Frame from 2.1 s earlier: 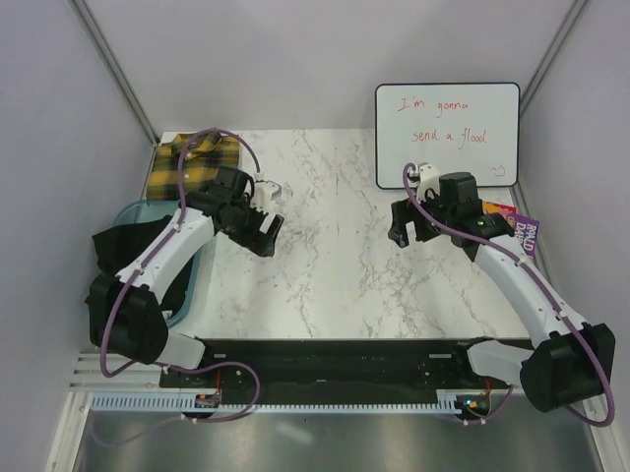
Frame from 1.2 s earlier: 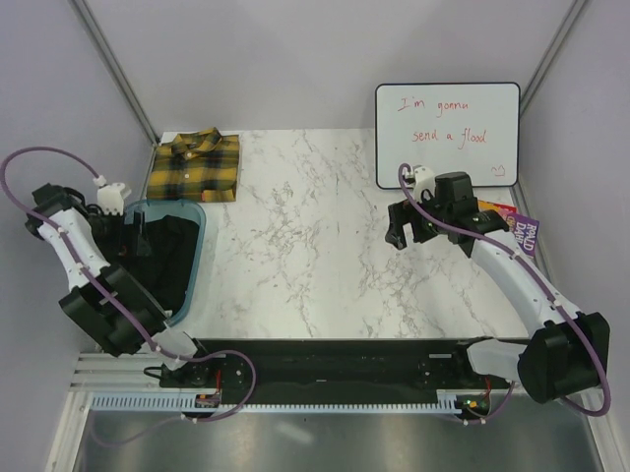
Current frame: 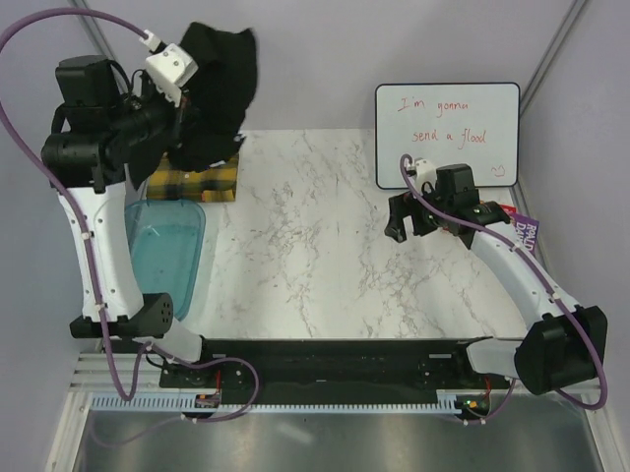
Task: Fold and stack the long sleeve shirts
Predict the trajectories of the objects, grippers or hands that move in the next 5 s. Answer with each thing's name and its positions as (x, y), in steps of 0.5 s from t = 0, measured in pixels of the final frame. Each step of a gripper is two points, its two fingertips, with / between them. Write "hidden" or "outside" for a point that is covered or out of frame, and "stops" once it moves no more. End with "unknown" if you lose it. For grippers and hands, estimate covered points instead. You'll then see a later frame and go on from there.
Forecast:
black long sleeve shirt: (202, 103) (316, 247) (323, 246) (323, 246) (330, 227) (325, 215) (324, 210) (328, 204) (325, 203) (324, 205) (323, 209)
robot's left gripper: (200, 111)/(200, 111) (260, 191)/(280, 208) (250, 248)/(269, 261) (247, 218)/(268, 229) (261, 222)/(261, 222) (255, 159)/(255, 159) (261, 117)/(261, 117) (291, 80)/(291, 80) (276, 57)/(276, 57) (269, 97)/(269, 97) (248, 123)/(248, 123)
robot's right gripper: (386, 232)/(412, 220) (399, 225)/(427, 215) (371, 248)/(390, 231) (368, 257)/(374, 255) (374, 194)/(383, 188) (373, 241)/(387, 227) (362, 233)/(379, 215) (333, 207)/(361, 190) (328, 241)/(347, 221) (346, 297)/(354, 273) (342, 292)/(348, 277)

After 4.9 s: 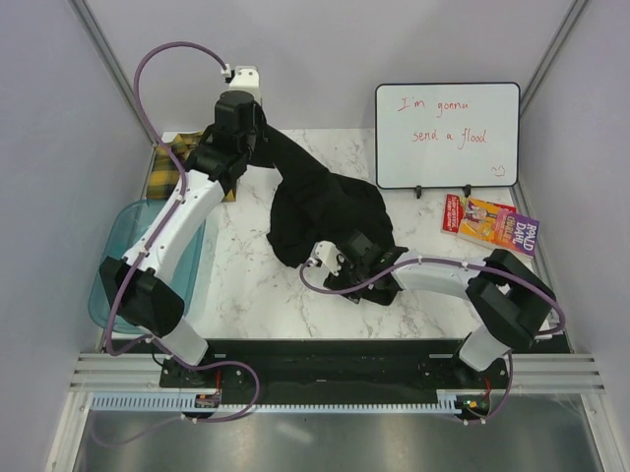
black long sleeve shirt: (323, 208) (320, 212) (331, 216) (339, 223) (340, 223) (341, 223) (347, 226) (366, 231) (371, 239) (375, 243) (384, 258)
robot's left gripper: (252, 121)/(252, 121) (227, 127)/(227, 127) (244, 122)/(244, 122) (304, 133)/(304, 133) (304, 115)/(304, 115) (303, 116)/(303, 116) (293, 131)/(293, 131) (337, 294)/(334, 314) (275, 222)/(284, 240) (273, 249)/(275, 254) (262, 244)/(262, 244)
robot's right gripper: (343, 296)/(350, 276) (328, 285)/(328, 285) (423, 228)/(423, 228) (428, 225)/(453, 212) (363, 229)/(381, 209) (358, 226)/(373, 212) (380, 197)/(380, 197) (409, 174)/(409, 174) (423, 176)/(423, 176) (426, 183)/(426, 183) (454, 188)/(454, 188)

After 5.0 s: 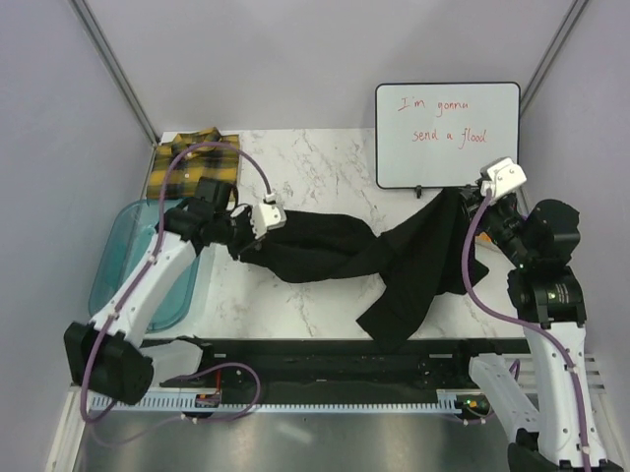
black long sleeve shirt: (384, 259) (379, 254) (379, 254) (379, 254) (379, 254) (383, 208) (389, 143) (377, 207) (350, 242) (351, 265) (351, 264)
robot's left gripper: (262, 248)/(262, 248) (251, 202)/(261, 216) (262, 218)/(268, 235) (272, 221)/(274, 240) (280, 228)/(281, 235) (248, 146)/(248, 146) (204, 125)/(204, 125) (94, 99)/(94, 99) (212, 102)/(212, 102) (255, 180)/(255, 180) (239, 169)/(253, 178)
robot's right gripper: (455, 189)/(455, 189) (434, 191)/(434, 191) (432, 189)/(432, 189) (432, 189)/(432, 189) (432, 191)/(432, 191) (454, 148)/(454, 148) (546, 89)/(546, 89) outside (501, 71)/(501, 71) (400, 167)/(401, 167) (434, 153)/(459, 139)

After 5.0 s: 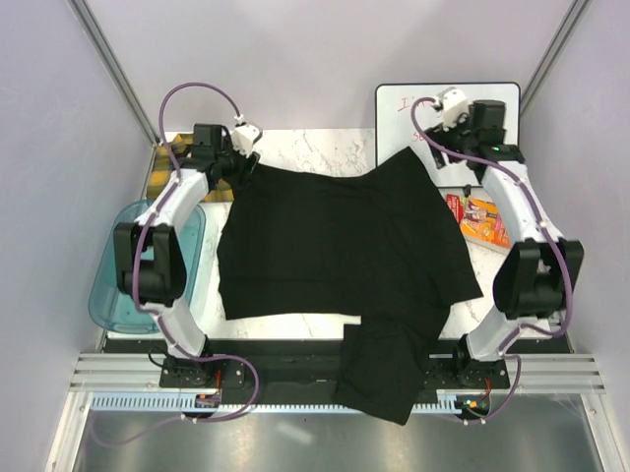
robot's left gripper: (239, 169)/(253, 179) (241, 199)/(259, 213) (243, 200)/(261, 215) (246, 199)/(263, 214) (293, 185)/(310, 208) (267, 135)/(282, 153) (260, 149)/(267, 168) (261, 164)/(261, 164) (252, 169)/(252, 169) (257, 180)/(259, 188) (269, 257)/(270, 260)
robot's right gripper: (434, 153)/(459, 139) (463, 257)/(482, 252) (461, 276)/(474, 276) (465, 249)/(465, 249) (397, 202)/(397, 202) (397, 133)/(397, 133) (419, 106)/(419, 106) (429, 110)/(429, 110) (434, 138)/(434, 138) (423, 155)/(423, 155) (411, 232)/(411, 232)

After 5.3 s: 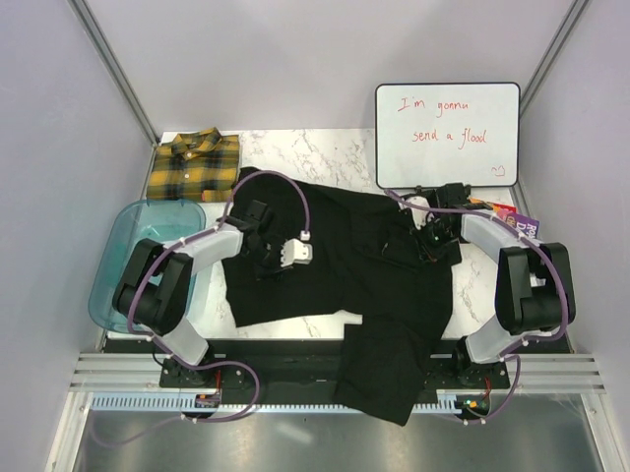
black long sleeve shirt: (348, 273) (355, 286) (357, 290) (355, 290) (355, 288) (356, 285) (358, 276) (359, 268) stops
robot's left gripper: (281, 277)/(281, 280) (288, 275)/(289, 286) (257, 200)/(259, 204) (242, 218)/(244, 222) (232, 182)/(240, 195) (244, 192)/(246, 201) (243, 195)/(243, 199) (244, 188)/(246, 198) (246, 196)/(246, 196) (242, 193)/(243, 202) (247, 194)/(248, 202)
robot's right gripper: (421, 260)/(421, 260) (450, 281)/(450, 281) (439, 240)/(439, 240) (432, 242)/(432, 242) (430, 215)/(430, 215) (432, 167)/(432, 167) (450, 100)/(450, 100) (451, 97)/(451, 97) (451, 91)/(451, 91) (458, 91)/(458, 91) (457, 92)/(457, 92)

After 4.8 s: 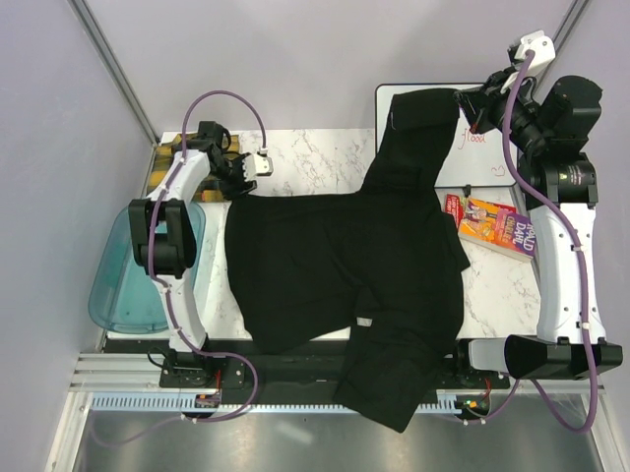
black long sleeve shirt: (359, 266) (360, 269) (363, 278) (362, 288) (359, 293) (356, 294) (349, 285) stops
robot's left gripper: (245, 183)/(247, 198) (247, 203)/(247, 203) (252, 240)/(252, 240) (252, 243)/(253, 251) (259, 226)/(264, 246) (254, 272)/(260, 283) (237, 251)/(243, 266) (262, 198)/(277, 227) (329, 209)/(336, 246) (353, 217)/(361, 249) (360, 220)/(360, 220)
robot's right gripper: (458, 92)/(458, 92) (458, 93)/(458, 93) (473, 114)/(473, 114) (458, 151)/(458, 151) (431, 176)/(431, 176) (418, 192)/(418, 192) (422, 190)/(422, 190) (393, 183)/(393, 183) (377, 203)/(377, 203) (373, 207)/(373, 207) (375, 215)/(375, 215)

